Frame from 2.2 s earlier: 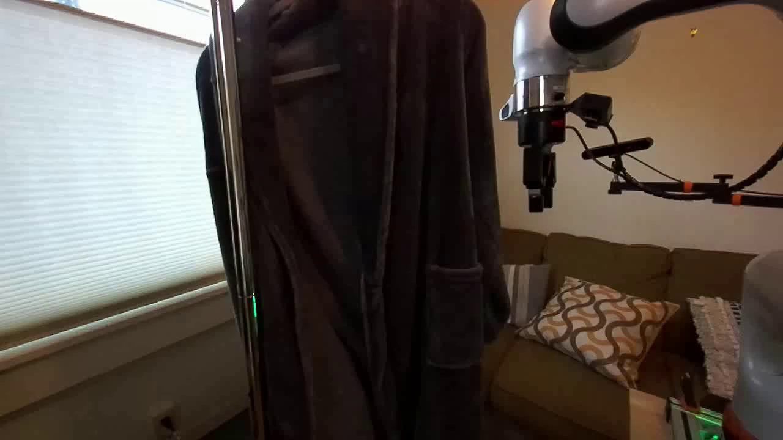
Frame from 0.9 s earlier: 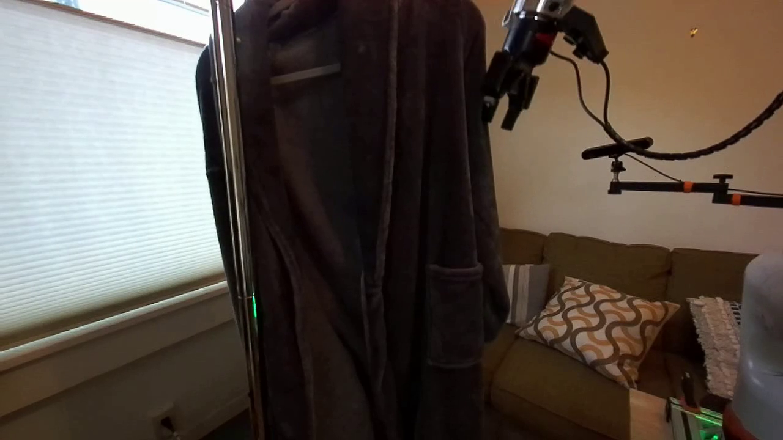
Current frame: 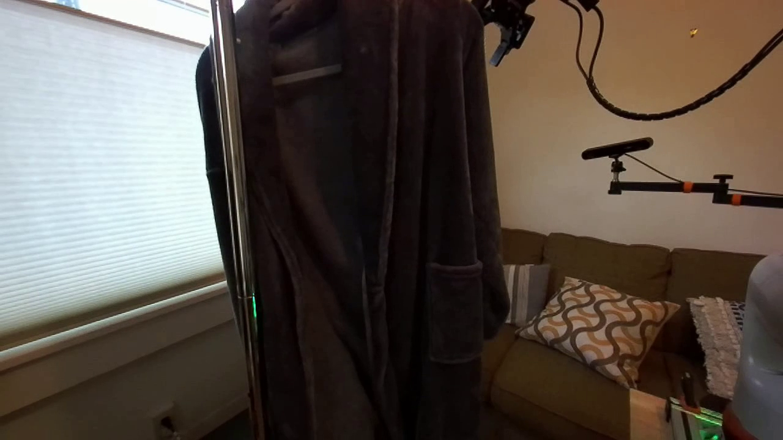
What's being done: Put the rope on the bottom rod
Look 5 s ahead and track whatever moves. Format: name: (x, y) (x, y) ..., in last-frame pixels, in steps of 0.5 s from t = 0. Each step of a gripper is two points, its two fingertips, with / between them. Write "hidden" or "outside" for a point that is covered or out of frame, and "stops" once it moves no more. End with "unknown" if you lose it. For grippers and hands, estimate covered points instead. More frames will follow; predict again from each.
gripper: (493, 64)/(467, 50) (503, 45)/(477, 30) (517, 22)/(498, 16) (499, 22)/(484, 12) (504, 17)/(491, 5) (499, 25)/(484, 15) (485, 30)/(469, 20) (470, 32)/(454, 22) (471, 29)/(455, 17) (481, 32)/(467, 18) (482, 33)/(476, 26)

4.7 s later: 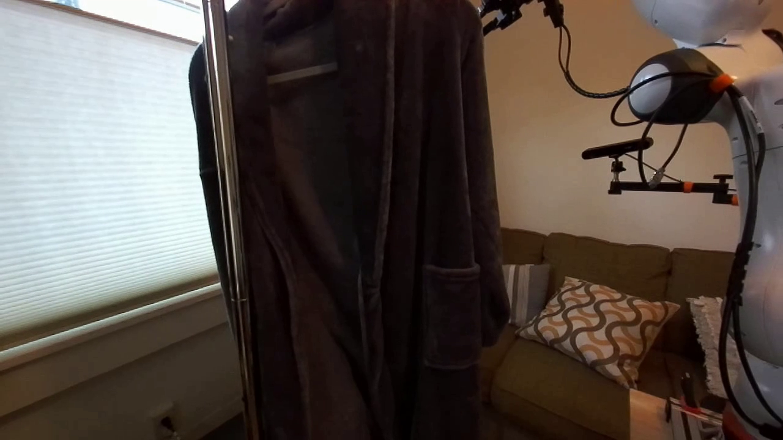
white twisted rope: hidden hidden hidden hidden hidden hidden (485, 12) (512, 26) (530, 43) (527, 69) (523, 94)
gripper: (482, 34)/(473, 23) (481, 28)/(479, 26) (481, 22)/(480, 21) (486, 28)/(478, 20) (478, 27)/(469, 18) (471, 23)/(470, 22) outside outside (525, 34)/(527, 32) (518, 76)/(518, 75) (520, 81)/(520, 80)

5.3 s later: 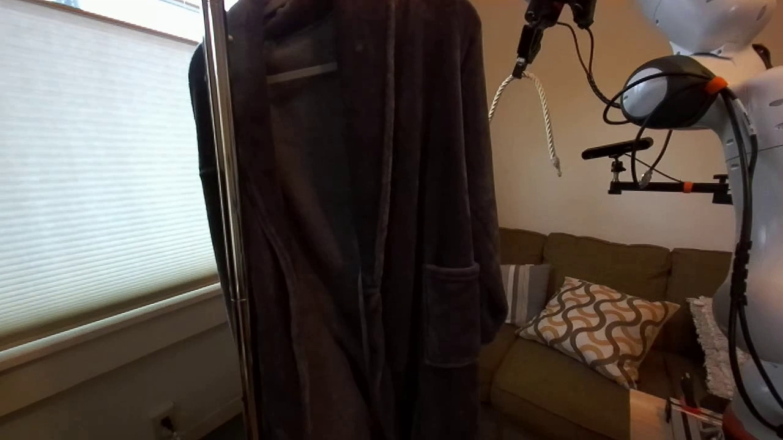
white twisted rope: (521, 108) (504, 117) (486, 126) (477, 138) (482, 156) (487, 171) hidden hidden hidden hidden hidden
gripper: (517, 78)/(517, 77) (489, 85)/(487, 84) (478, 94)/(475, 93) (470, 98)/(467, 97) (467, 115)/(464, 114) (459, 128)/(457, 127) (449, 128)/(448, 128) (448, 127)/(448, 127) (475, 111)/(476, 111) (456, 119)/(458, 119) (454, 123)/(456, 123)

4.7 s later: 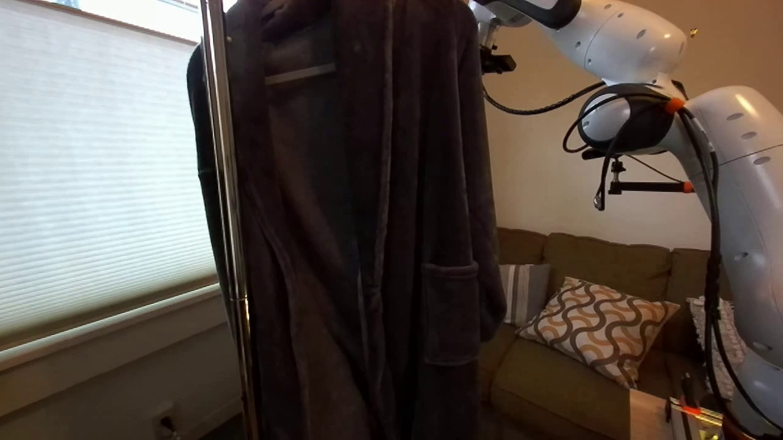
gripper: (453, 123)/(456, 123) (453, 124)/(456, 125) (458, 139)/(461, 140) (459, 134)/(462, 135) (460, 121)/(462, 121) (474, 107)/(474, 107) (474, 110)/(474, 110) (482, 117)/(480, 117) (455, 134)/(453, 133) (446, 135)/(443, 134) (429, 159)/(427, 157)

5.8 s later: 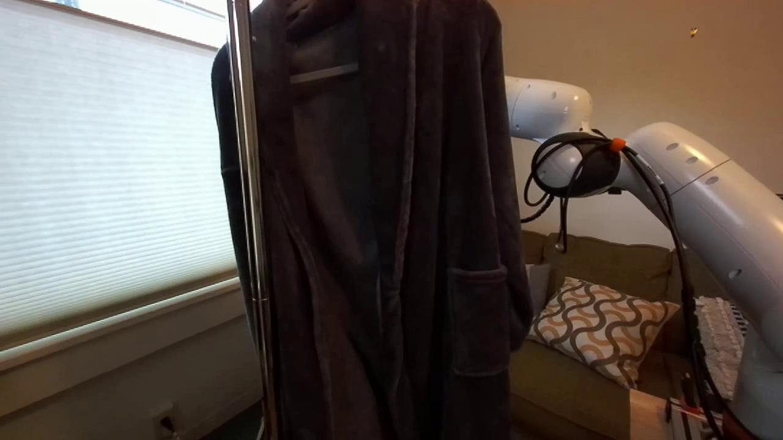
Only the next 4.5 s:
gripper: (422, 213)/(419, 213) (431, 215)/(428, 215) (420, 219)/(418, 219) (417, 223)/(415, 223) (425, 225)/(414, 228) (434, 216)/(421, 224) (434, 214)/(424, 222) (420, 213)/(413, 221) stops

